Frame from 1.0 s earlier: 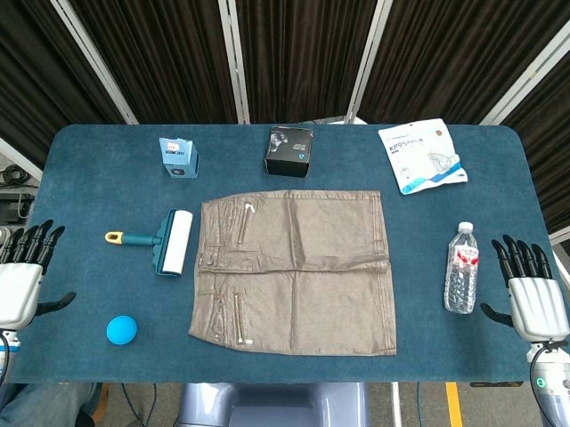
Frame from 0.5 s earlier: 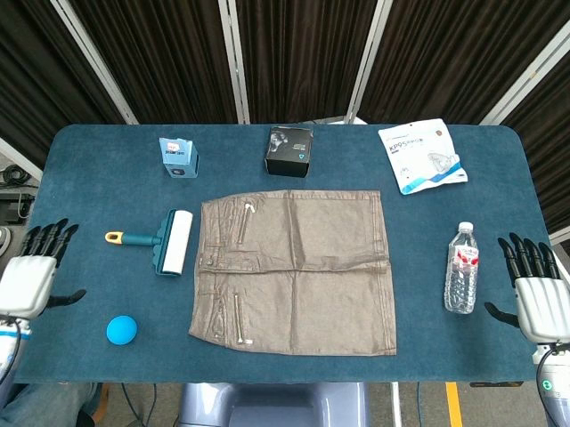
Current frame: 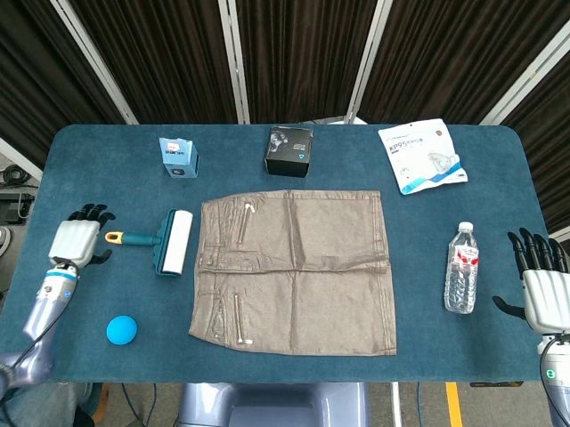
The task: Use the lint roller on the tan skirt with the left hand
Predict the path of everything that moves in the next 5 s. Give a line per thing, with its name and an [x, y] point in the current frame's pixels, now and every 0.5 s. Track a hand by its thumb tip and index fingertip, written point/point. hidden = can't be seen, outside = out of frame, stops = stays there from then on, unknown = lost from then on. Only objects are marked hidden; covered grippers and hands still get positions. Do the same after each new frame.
teal lint roller: [159, 242] [159, 242] [159, 242] [159, 242] [159, 241] [166, 230] [198, 227] [225, 234] [254, 240] [279, 250] [279, 249]
left robot hand: [110, 251]/[115, 217] [136, 251]/[141, 224] [149, 251]/[155, 227] [152, 250]/[157, 232] [151, 248]/[155, 231] [156, 237]/[162, 218] [187, 233]/[198, 212] [216, 239]/[229, 219] [245, 244]/[259, 221] [270, 249]/[278, 223] [269, 246]/[275, 220]
right robot hand: [493, 297]/[509, 233] [496, 297]/[511, 233] [498, 297]/[514, 233] [499, 297]/[516, 232] [499, 297]/[516, 232] [501, 295]/[522, 230] [509, 292]/[533, 228] [514, 291]/[542, 227] [519, 289]/[551, 227] [525, 289]/[560, 227] [527, 288]/[564, 227]

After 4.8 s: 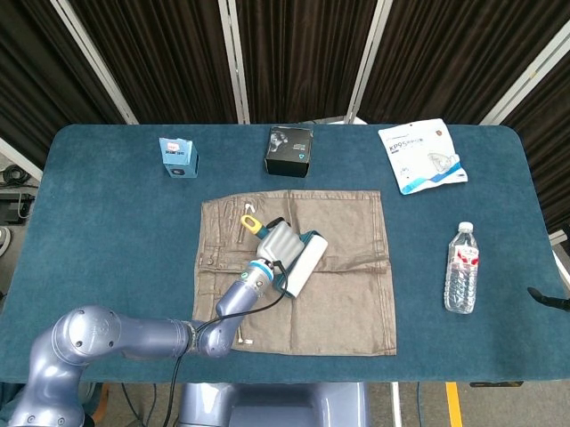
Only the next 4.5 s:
teal lint roller: [289, 254] [263, 243] [216, 228] [218, 229] [258, 245] [277, 253] [249, 242] [208, 233] [176, 237] [162, 241]
left robot hand: [280, 251]/[286, 224] [253, 238]/[259, 213] [207, 224]/[209, 197] [208, 224]/[212, 197] [247, 240]/[253, 214] [265, 248]/[273, 222] [237, 237]/[243, 211] [196, 228]/[199, 201] [164, 234]/[165, 207] [144, 246]/[150, 200]

